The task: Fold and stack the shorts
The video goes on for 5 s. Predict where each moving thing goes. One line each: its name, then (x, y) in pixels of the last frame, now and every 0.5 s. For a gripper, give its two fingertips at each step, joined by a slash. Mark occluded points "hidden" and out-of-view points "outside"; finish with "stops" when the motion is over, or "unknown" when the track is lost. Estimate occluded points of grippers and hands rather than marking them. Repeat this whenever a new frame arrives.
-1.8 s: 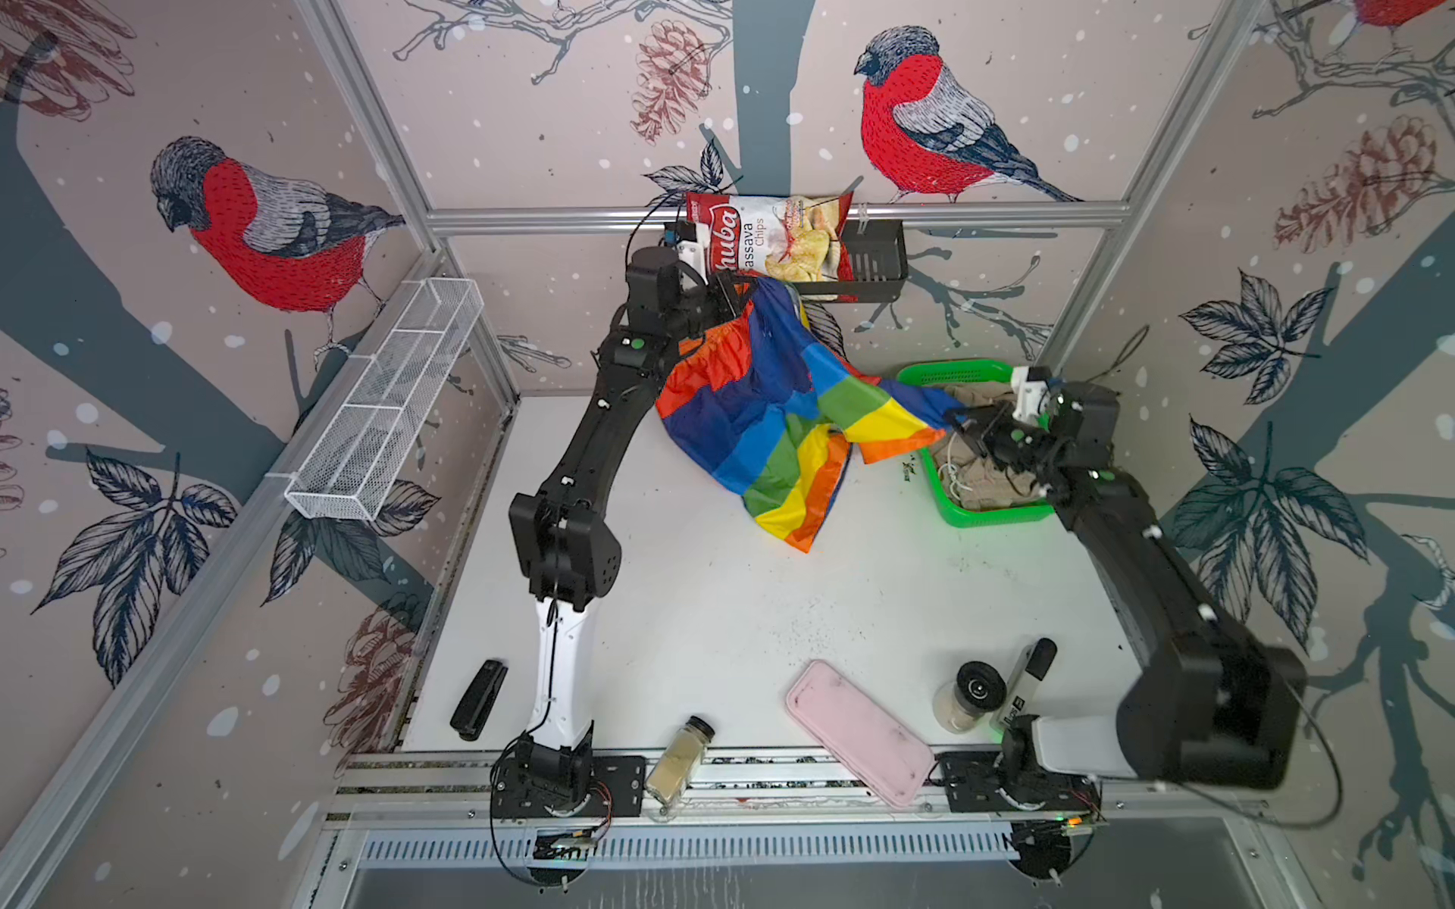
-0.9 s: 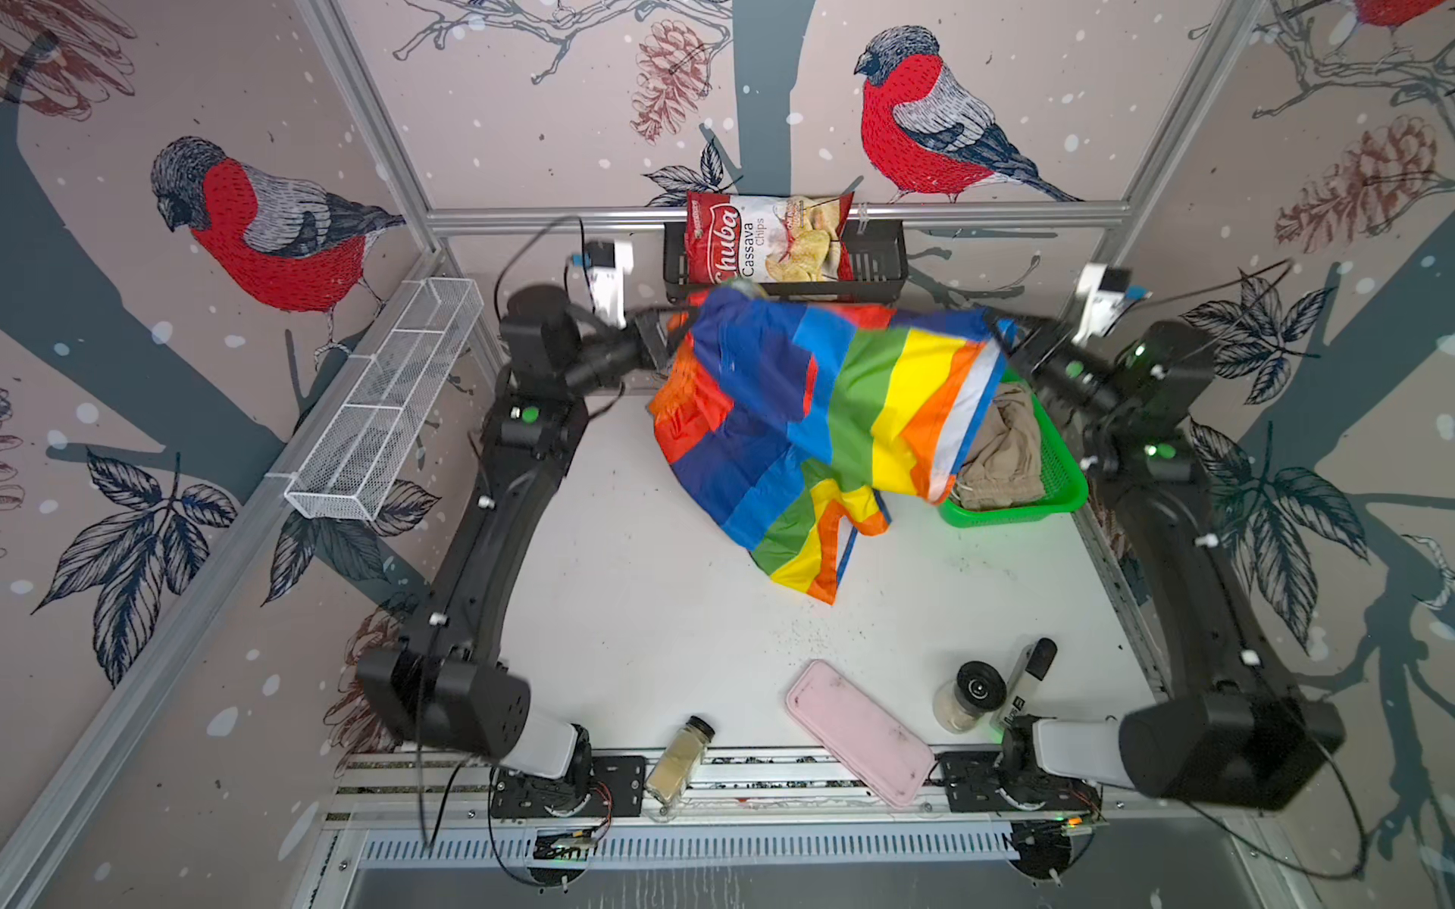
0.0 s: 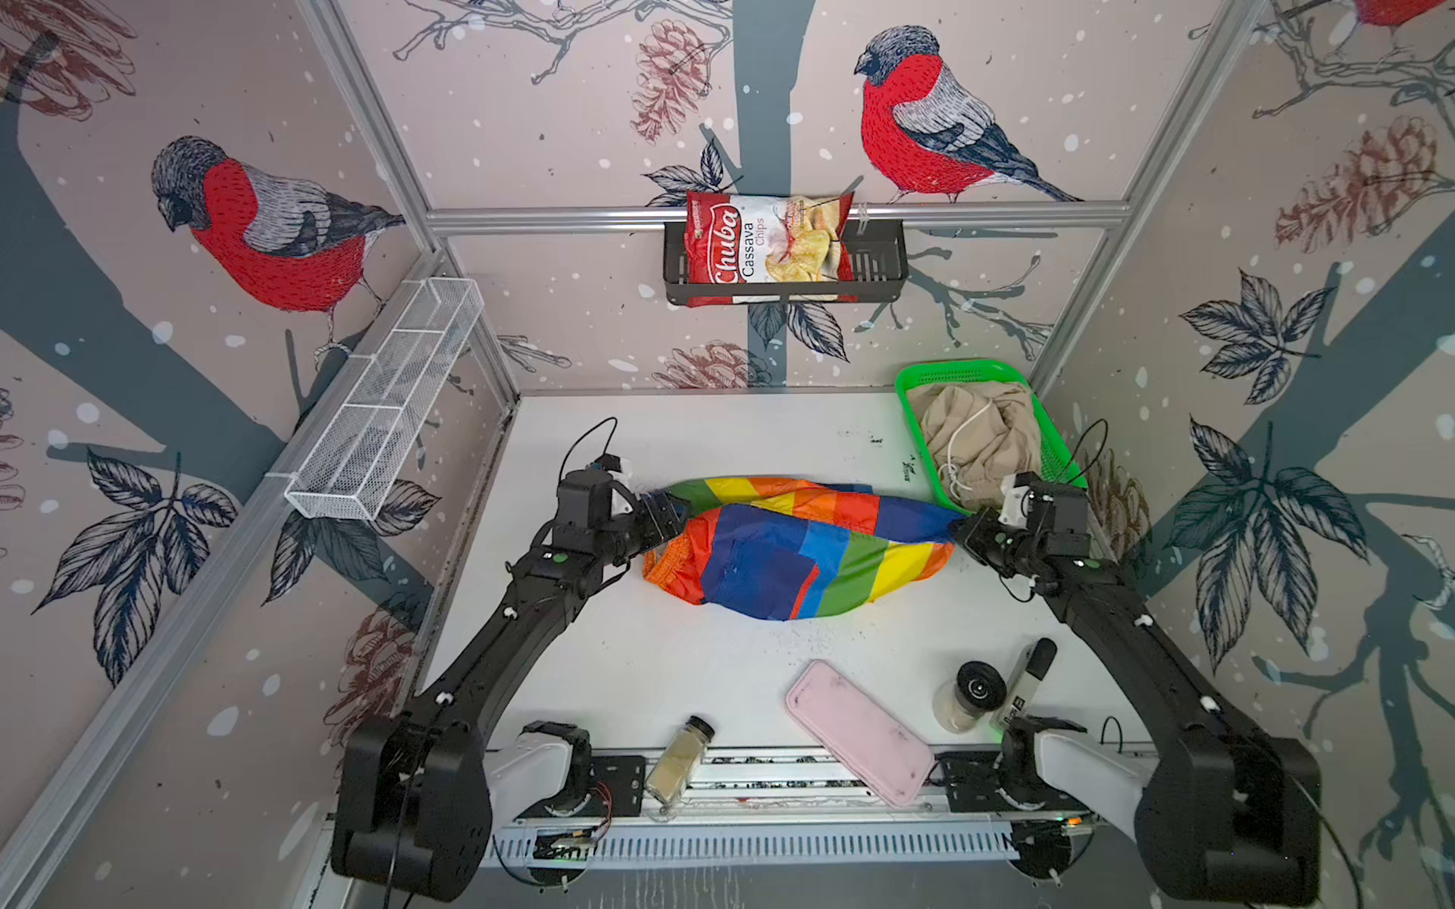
rainbow striped shorts: (796, 543) (803, 548) (795, 539) (795, 514) (805, 511) (790, 488) (789, 498) (793, 520) (794, 536) stops
robot's left gripper: (659, 522)/(691, 505) (717, 519)/(731, 510) (725, 466)/(726, 465) (700, 418)/(717, 410) (707, 556)/(743, 546) (749, 482)/(751, 481) (707, 281)/(709, 281) (684, 562)/(686, 562) (633, 572)/(680, 547) (633, 528)/(658, 510) (662, 493)/(663, 491)
robot's right gripper: (950, 525)/(951, 525) (951, 539)/(951, 540) (943, 509)/(944, 510) (925, 434)/(926, 434) (927, 456)/(927, 456) (925, 455)/(925, 455) (986, 355)/(986, 356) (950, 544)/(952, 546) (972, 489)/(999, 507) (787, 504)/(821, 499) (698, 553)/(709, 546)

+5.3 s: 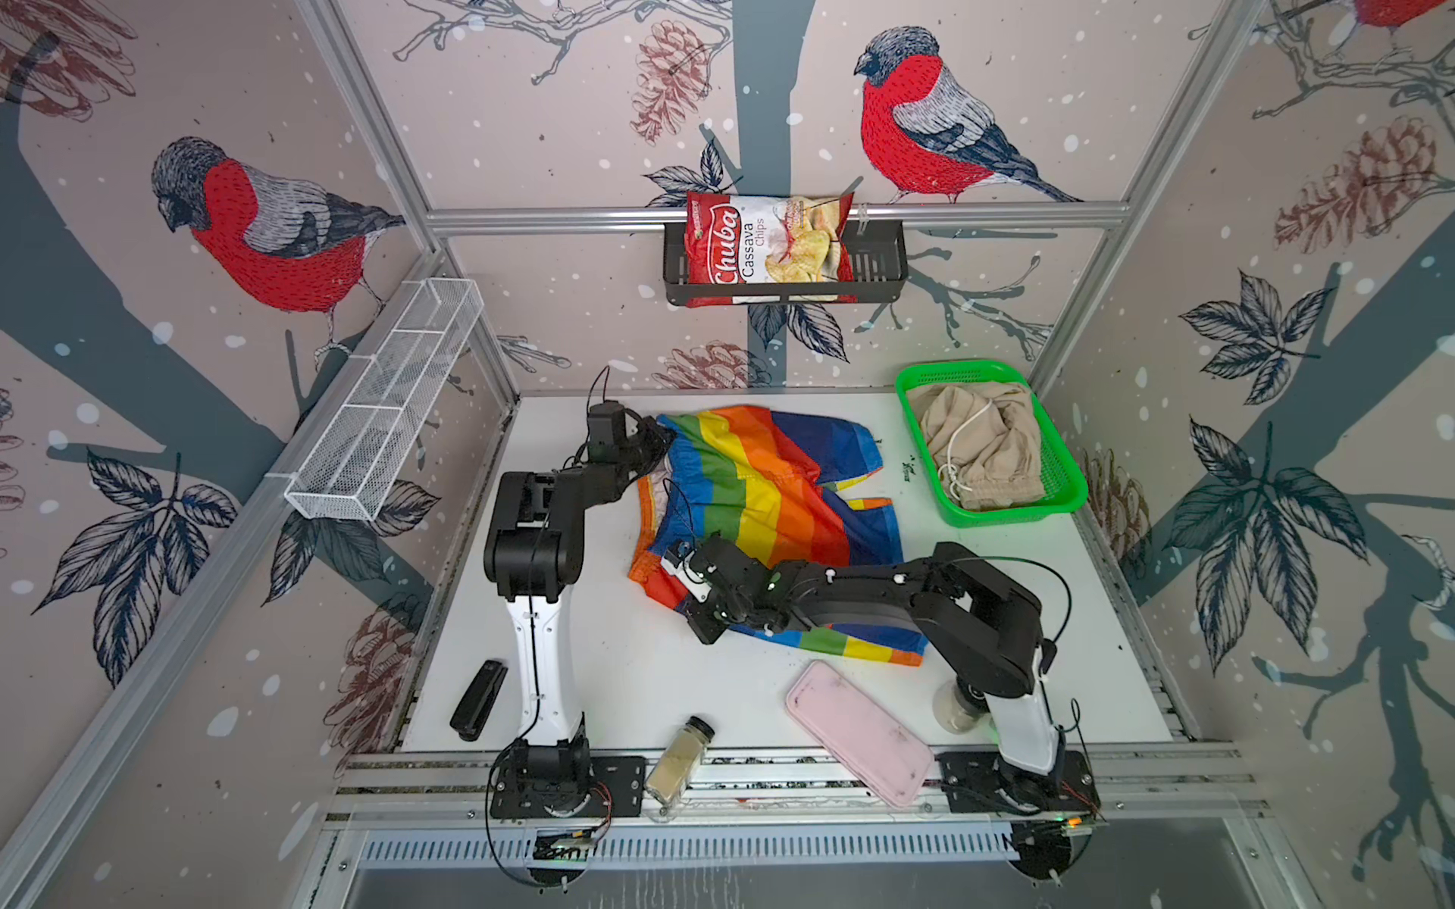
robot's left gripper: (673, 433)/(674, 431) (655, 428)/(668, 410) (652, 497)/(674, 477) (657, 475)/(674, 461) (659, 446)/(660, 445) (628, 515)/(629, 513) (629, 529)/(631, 528) (617, 522)/(618, 521) (607, 526)/(609, 524) (607, 524)/(638, 503) (638, 574)/(639, 573)
robot's right gripper: (683, 611)/(685, 609) (726, 511)/(737, 504) (832, 479)/(852, 481) (832, 466)/(847, 468) (856, 435)/(874, 438) (837, 429)/(866, 430) (812, 438)/(833, 439) (872, 386)/(873, 386) (862, 447)/(870, 448) (835, 477)/(859, 479) (860, 458)/(861, 458)

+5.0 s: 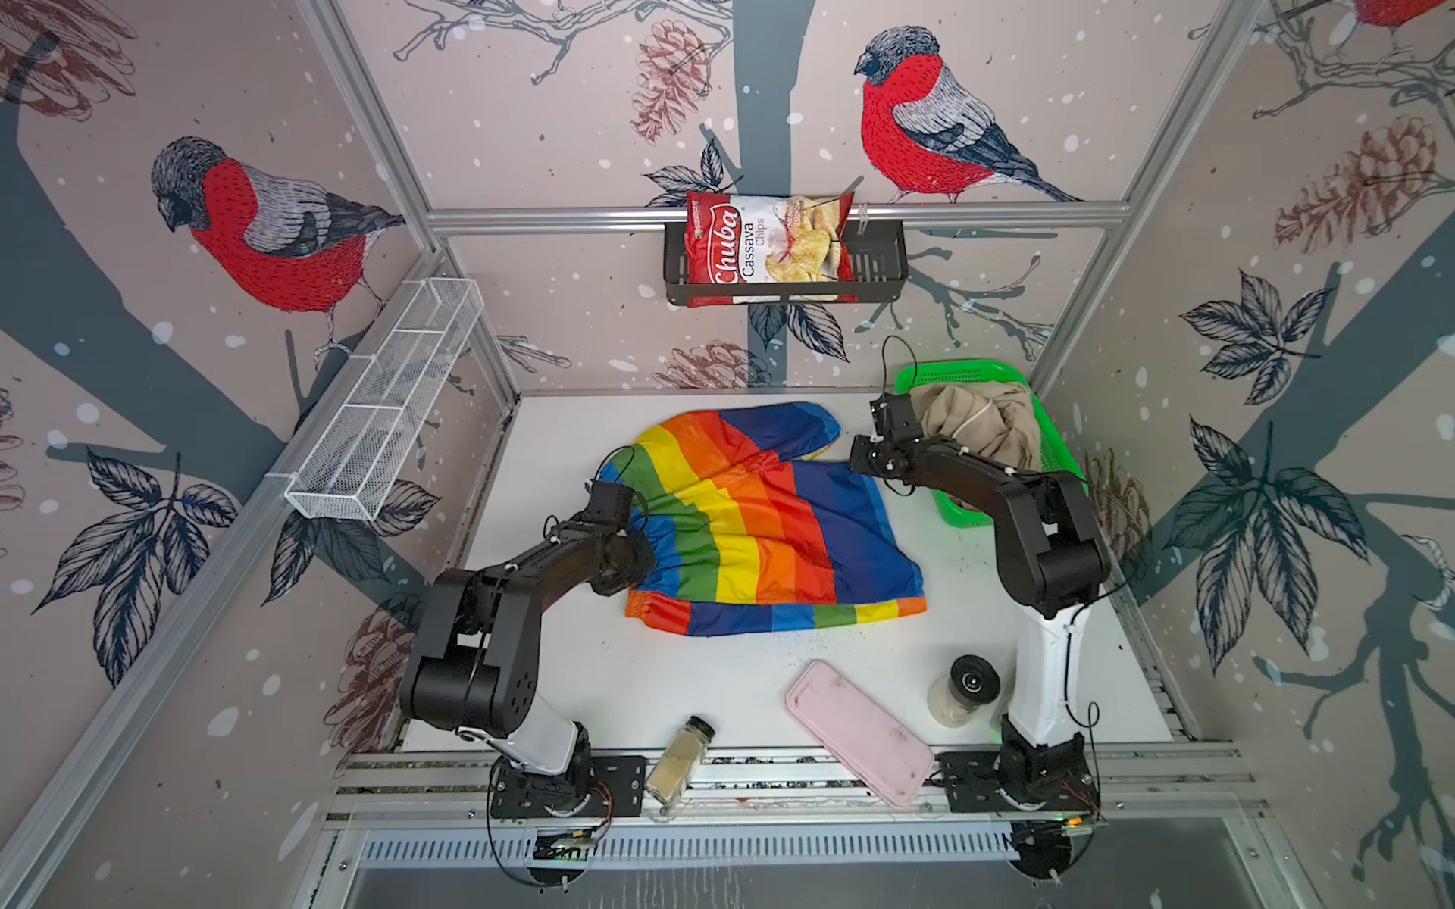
rainbow striped shorts: (757, 523) (764, 514) (766, 513) (765, 514) (764, 516) (773, 511) (781, 508) (783, 511) (785, 509) (786, 509) (785, 520)
robot's left gripper: (638, 574)/(639, 573) (644, 567)/(645, 567) (619, 571)/(645, 558) (640, 624)/(677, 609) (662, 623)/(663, 622) (650, 561)/(651, 561) (643, 592)/(646, 591) (651, 589)/(682, 577) (677, 566)/(679, 565) (673, 552)/(674, 552) (677, 627)/(678, 626)
robot's right gripper: (860, 458)/(861, 458) (875, 425)/(876, 425) (856, 409)/(887, 411) (875, 519)/(914, 522) (904, 559)/(929, 565) (906, 536)/(907, 536) (948, 583)/(949, 584) (946, 597)/(947, 597) (947, 594)/(948, 595) (958, 582)/(958, 583) (954, 572)/(954, 572)

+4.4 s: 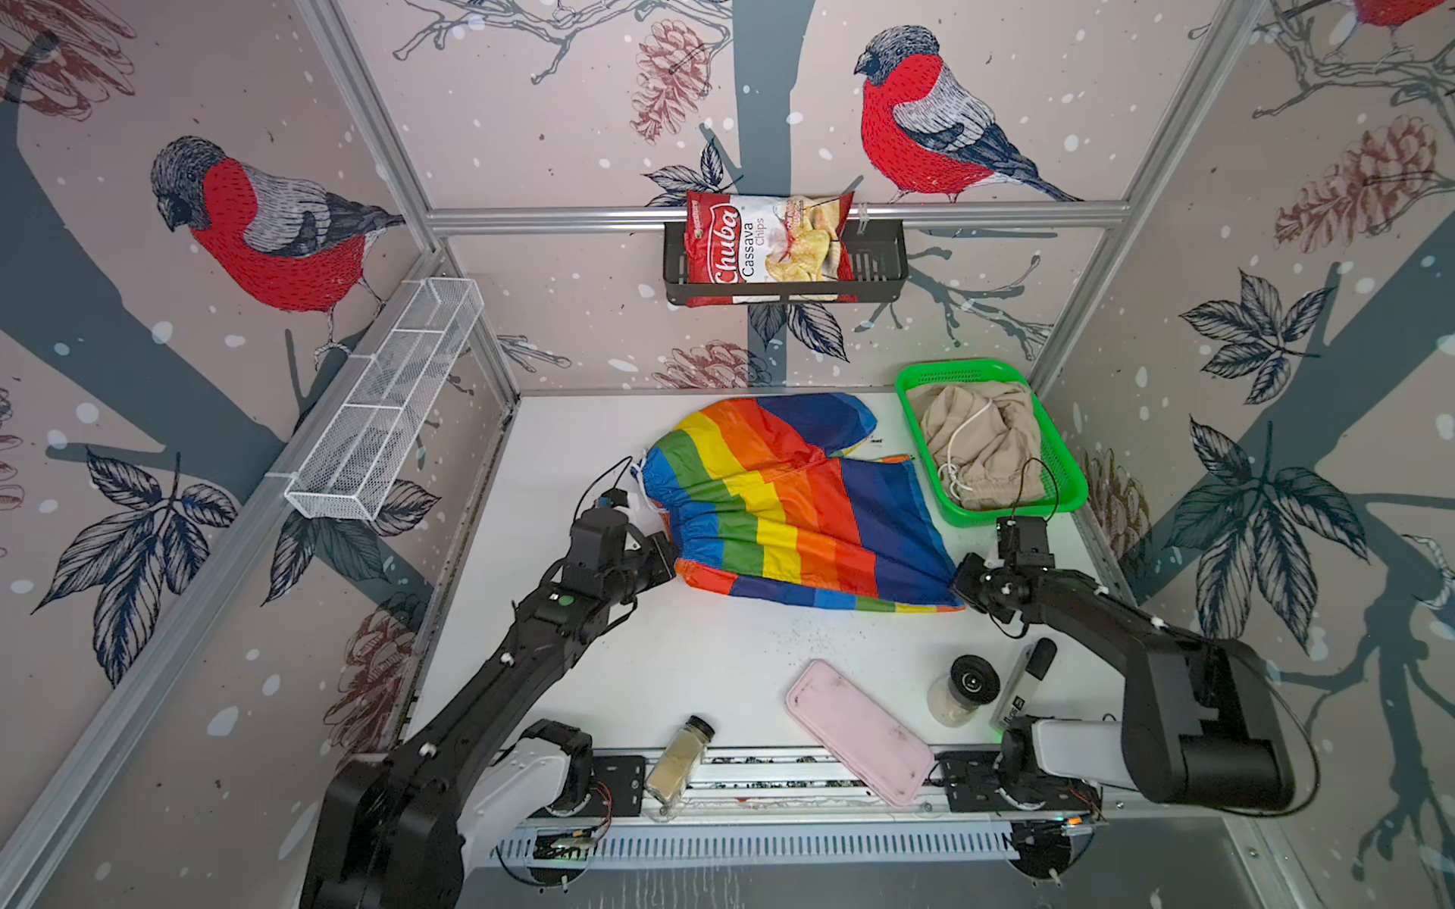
rainbow striped shorts: (787, 507) (785, 518) (784, 529) (786, 527) (775, 533) (752, 540) (747, 539) (748, 541) (744, 550) stops
robot's left gripper: (676, 548)/(677, 548) (676, 617)/(677, 616) (657, 613)/(689, 594) (609, 543)/(646, 519) (640, 490)/(653, 480) (615, 457)/(631, 445) (643, 425)/(669, 410) (693, 450)/(710, 442) (694, 466)/(695, 466) (687, 465)/(688, 465) (683, 468)/(684, 467)
robot's right gripper: (957, 587)/(958, 588) (954, 572)/(955, 572) (948, 539)/(969, 551) (816, 527)/(838, 525) (737, 587)/(748, 583) (730, 519)/(746, 514) (816, 423)/(844, 428) (810, 433)/(820, 435) (788, 475)/(789, 475) (771, 573)/(786, 566) (838, 442)/(869, 447)

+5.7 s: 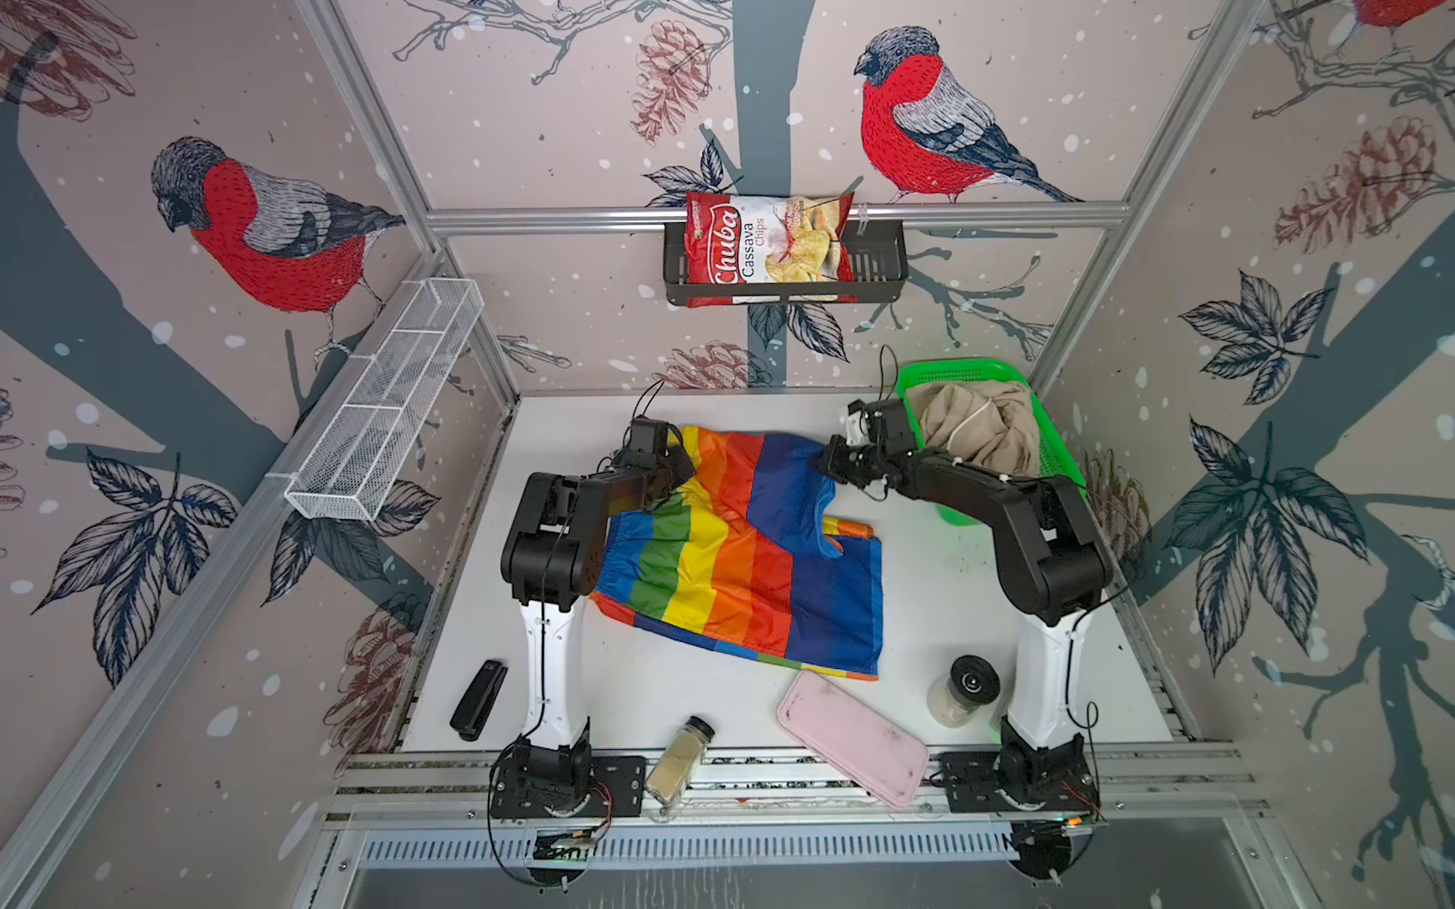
rainbow striped shorts: (743, 550) (751, 540) (753, 537) (754, 536) (761, 536) (764, 536) (764, 535) (764, 533) (764, 531) (763, 513) (768, 490)
robot's left gripper: (684, 470)/(685, 469) (682, 462)/(706, 447) (675, 440)/(700, 426) (650, 474)/(671, 461) (650, 473)/(671, 460) (646, 478)/(672, 462) (616, 526)/(632, 516) (600, 604)/(631, 586) (612, 616)/(633, 604) (625, 594)/(627, 594) (640, 541)/(641, 540)
robot's right gripper: (806, 463)/(807, 463) (827, 410)/(829, 410) (843, 387)/(878, 385) (822, 481)/(847, 483) (868, 481)/(884, 485) (860, 459)/(872, 461) (868, 561)/(891, 560) (860, 661)/(887, 651) (863, 695)/(895, 682) (873, 633)/(874, 632) (915, 559)/(917, 560)

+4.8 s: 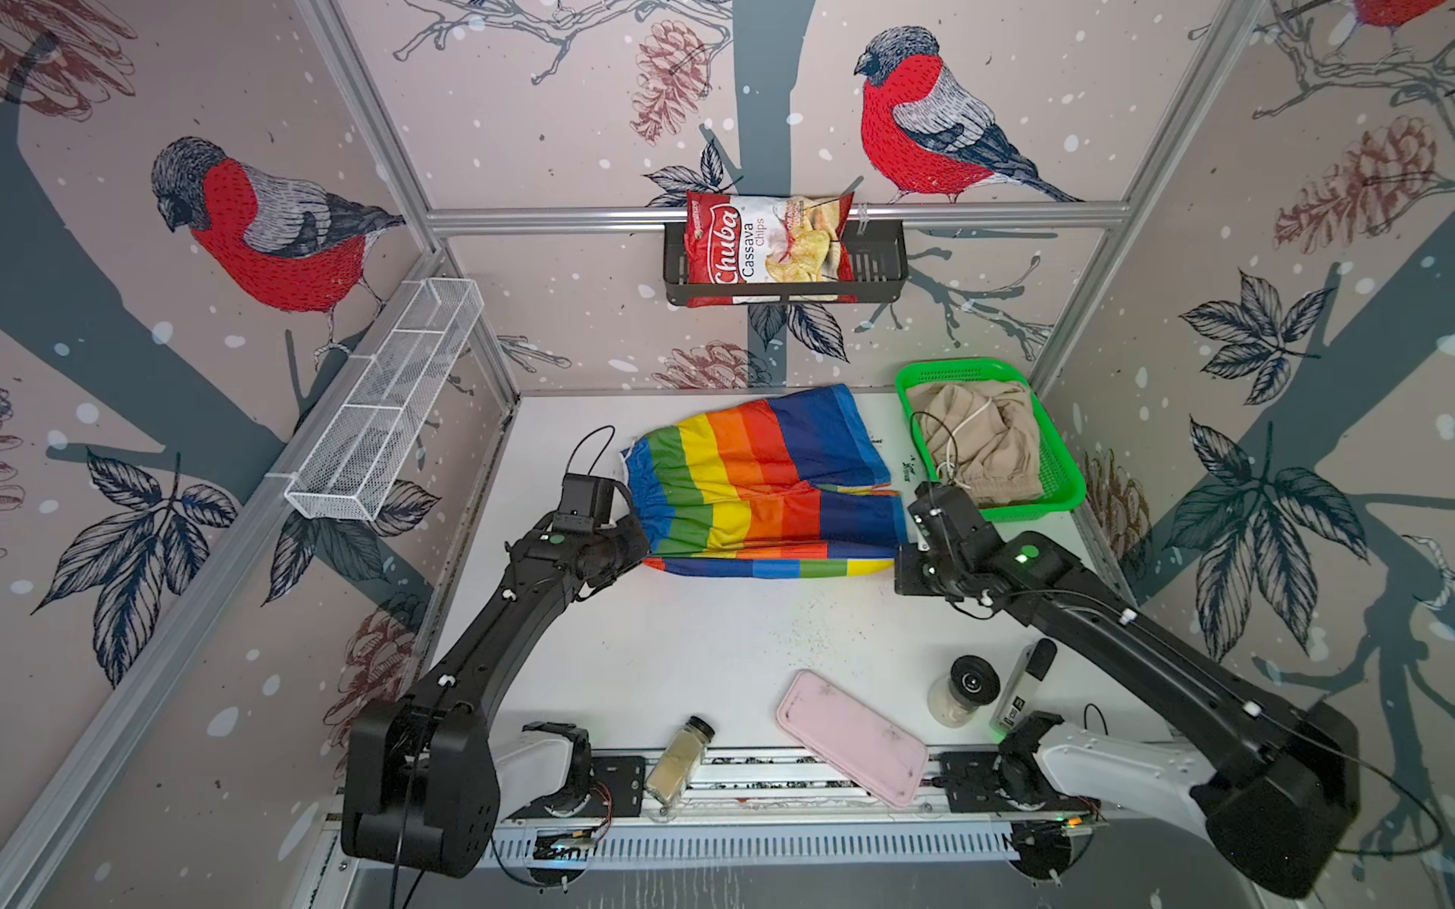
robot's left gripper: (635, 549)/(636, 548) (647, 523)/(648, 523) (643, 520)/(645, 520) (621, 500)/(622, 499) (621, 516)/(623, 514) (588, 498)/(615, 473) (660, 499)/(687, 485) (701, 539)/(725, 530) (716, 540)/(726, 536) (721, 550)/(730, 546) (686, 509)/(710, 498)
robot's right gripper: (903, 567)/(905, 568) (940, 538)/(942, 538) (913, 453)/(915, 454) (838, 407)/(840, 407) (811, 426)/(815, 426) (811, 396)/(839, 396) (850, 477)/(879, 481) (848, 477)/(851, 479) (847, 448)/(848, 448) (884, 475)/(888, 475) (845, 446)/(883, 447)

